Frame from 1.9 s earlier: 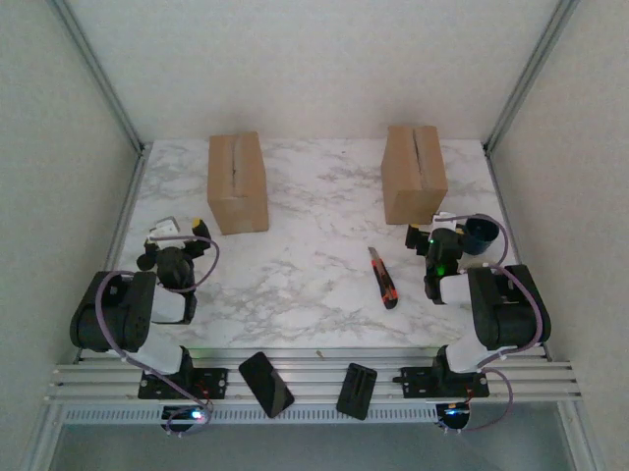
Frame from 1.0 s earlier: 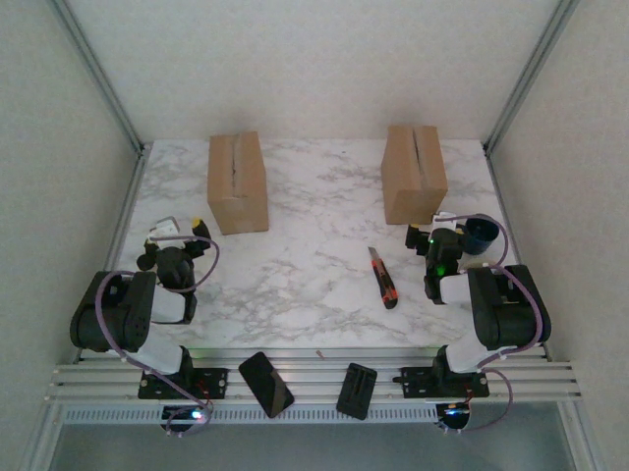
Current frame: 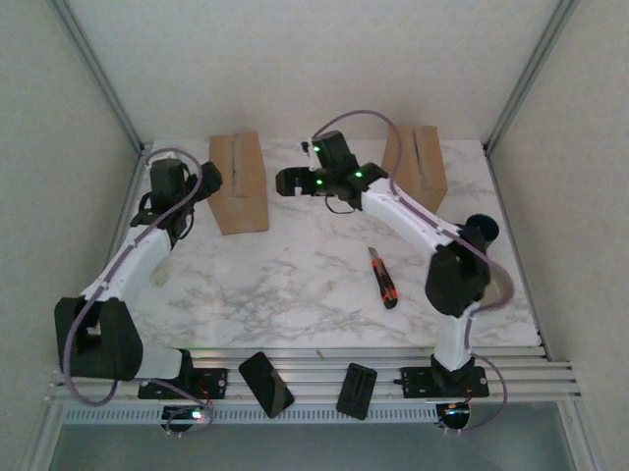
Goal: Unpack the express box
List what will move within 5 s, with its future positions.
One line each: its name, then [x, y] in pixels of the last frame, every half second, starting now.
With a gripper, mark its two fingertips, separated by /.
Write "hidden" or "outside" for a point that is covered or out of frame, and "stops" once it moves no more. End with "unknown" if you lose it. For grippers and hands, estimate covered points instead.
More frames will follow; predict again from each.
taped cardboard box: [238, 184] [239, 184] [244, 188] [263, 210] [278, 227] [281, 231] [281, 231] [280, 228] [278, 229] [275, 232] [272, 235]
robot's left gripper: [179, 187]/[210, 170] [202, 181]/[231, 168] [219, 199]/[244, 186] [237, 221]/[261, 209] [253, 249]/[276, 238] [213, 178]/[245, 164] [243, 168]/[270, 160] [247, 169]/[274, 163] [250, 181]/[272, 176] [226, 192]/[252, 184] [224, 196]/[251, 188]
robot's right gripper: [282, 183]/[314, 181] [251, 170]/[277, 174] [250, 172]/[266, 177] [265, 187]/[278, 192] [285, 218]/[310, 224] [308, 236]/[338, 239] [287, 245]/[317, 243] [284, 236]/[315, 238] [281, 229]/[311, 232] [287, 210]/[315, 217] [290, 215]/[319, 223]

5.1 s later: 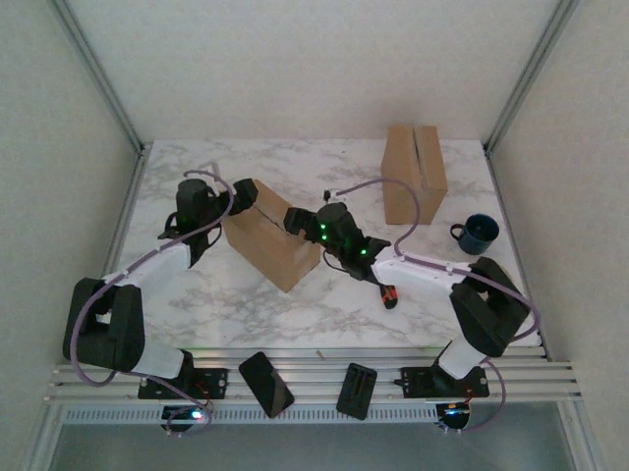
taped cardboard box: [271, 235] [270, 235] [271, 235] [279, 237] stops
red and black utility knife: [383, 280] [383, 280] [383, 280] [386, 279] [389, 278] [383, 268] [358, 234] [343, 228] [328, 221] [328, 208] [330, 193]
robot's left gripper: [223, 192]/[251, 183] [209, 177]/[239, 166] [213, 188]/[241, 174] [229, 202]/[255, 189] [235, 207]/[262, 195] [220, 170]/[250, 158] [283, 190]/[310, 186] [313, 202]/[337, 200] [319, 203]/[337, 201] [327, 201]/[329, 201] [337, 174]/[338, 175]
robot's right gripper: [292, 213]/[321, 220] [370, 225]/[407, 231] [375, 286]/[410, 288] [378, 287]/[403, 291] [386, 288]/[401, 290] [382, 282]/[392, 284] [352, 246]/[362, 244] [335, 238]/[344, 236] [328, 236]/[338, 233] [316, 237]/[338, 230] [334, 204]/[344, 192]

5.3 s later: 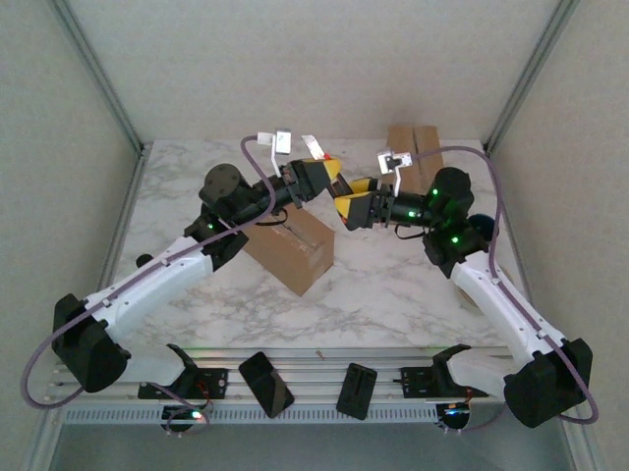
red and black utility knife: [332, 184] [335, 184] [335, 184] [334, 185] [314, 173] [290, 192] [282, 204] [280, 209] [281, 212] stops
robot's left gripper: [339, 163]/[340, 164] [342, 162]/[342, 163] [342, 163]/[343, 164] [341, 164]/[342, 165] [281, 153]/[299, 145] [216, 218]/[232, 203] [222, 231]/[240, 209] [225, 229]/[242, 203] [228, 235]/[244, 209] [230, 234]/[243, 210] [232, 229]/[242, 210]
robot's right gripper: [335, 202]/[338, 192] [331, 196]/[332, 188] [330, 195]/[331, 188] [329, 192]/[329, 189] [311, 179]/[314, 176] [284, 191]/[289, 186] [274, 212]/[279, 208] [278, 212]/[282, 208] [277, 217]/[281, 213] stops

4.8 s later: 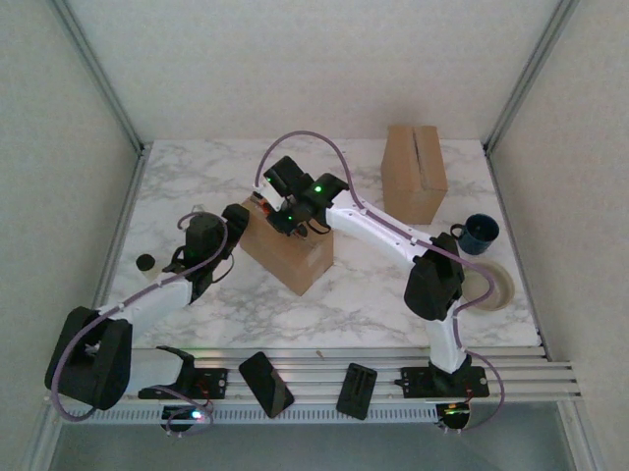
red and black utility knife: [280, 215] [279, 214] [280, 214] [283, 214] [290, 219] [300, 227] [311, 235] [331, 252] [360, 271] [364, 268] [359, 260]
robot's left gripper: [232, 230]/[242, 210] [233, 229]/[243, 210] [234, 229]/[244, 210] [235, 228]/[245, 209] [237, 227]/[247, 208] [238, 227]/[248, 208] [239, 226]/[248, 207] [240, 225]/[249, 207] [241, 225]/[251, 206] [235, 190]/[250, 172] [225, 200]/[235, 191]
robot's right gripper: [278, 221]/[282, 217] [277, 220]/[281, 215] [277, 220]/[281, 215] [283, 222]/[287, 217] [288, 224]/[292, 219] [297, 230]/[301, 225] [313, 242]/[317, 237] [331, 259]/[336, 254] [353, 274]/[359, 269] [389, 257]/[396, 255] [356, 263]/[362, 263]

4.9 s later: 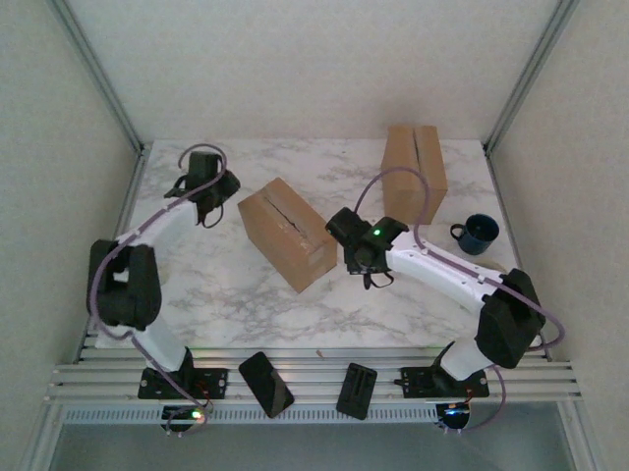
red and black utility knife: [363, 261] [346, 256] [348, 245] [348, 249] [368, 244] [372, 248] [377, 251] [369, 259] [361, 266] [357, 265] [354, 263]
robot's left gripper: [221, 190]/[232, 181] [234, 212]/[244, 205] [222, 224]/[238, 214] [190, 213]/[215, 192] [222, 208]/[251, 188] [226, 221]/[255, 202] [228, 220]/[256, 201] [232, 220]/[259, 201] stops
robot's right gripper: [362, 262]/[369, 261] [346, 256]/[352, 256] [346, 246]/[352, 247] [343, 252]/[350, 253] [367, 242]/[373, 244] [374, 249]/[381, 250] [372, 250]/[378, 251] [367, 251]/[373, 252] [354, 267]/[359, 268] [347, 262]/[351, 264] [346, 263]/[350, 265]

